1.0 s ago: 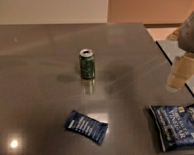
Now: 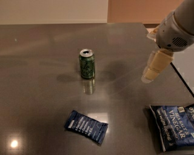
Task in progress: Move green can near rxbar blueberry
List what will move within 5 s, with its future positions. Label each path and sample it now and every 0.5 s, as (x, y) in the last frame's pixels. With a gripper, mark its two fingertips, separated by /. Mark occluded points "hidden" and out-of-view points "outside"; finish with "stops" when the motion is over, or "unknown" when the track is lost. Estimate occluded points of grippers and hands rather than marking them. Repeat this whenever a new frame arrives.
green soda can: (87, 64) (87, 64) (87, 64) (87, 64) (87, 64) (88, 63) (88, 62) (89, 63) (93, 67) (94, 77) (95, 86)
robot gripper: (145, 81)/(148, 36) (124, 75)/(130, 35) (106, 72)/(115, 36) (95, 70)/(104, 38) (87, 70)/(96, 39) (86, 67)/(93, 43) (85, 64)/(90, 46) (86, 63)/(89, 49) (90, 68)/(92, 53) (91, 78)/(93, 61) (92, 88)/(94, 69)

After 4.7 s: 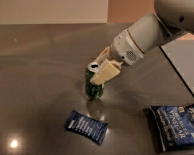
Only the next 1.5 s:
green soda can: (95, 81) (95, 89) (95, 94) (96, 95)
robot gripper: (92, 82)/(94, 64) (93, 91)/(94, 72) (92, 97)/(94, 77) (93, 98)/(94, 78)

